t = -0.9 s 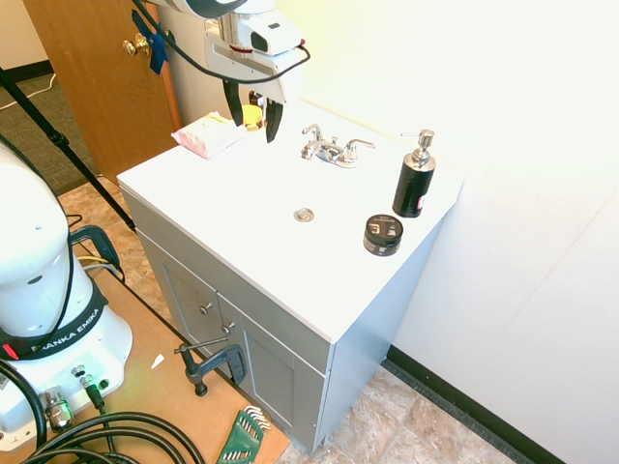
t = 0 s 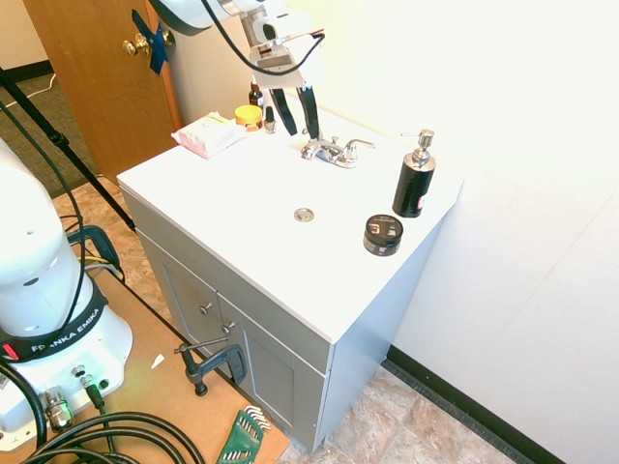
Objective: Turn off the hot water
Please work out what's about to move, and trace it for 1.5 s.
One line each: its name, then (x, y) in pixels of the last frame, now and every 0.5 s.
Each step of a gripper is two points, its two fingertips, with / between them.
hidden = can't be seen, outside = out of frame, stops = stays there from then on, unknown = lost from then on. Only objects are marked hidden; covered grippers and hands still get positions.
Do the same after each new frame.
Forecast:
gripper: (313, 133)/(293, 130) (319, 123)/(302, 125) (326, 129)/(309, 132) (321, 119)/(305, 120)

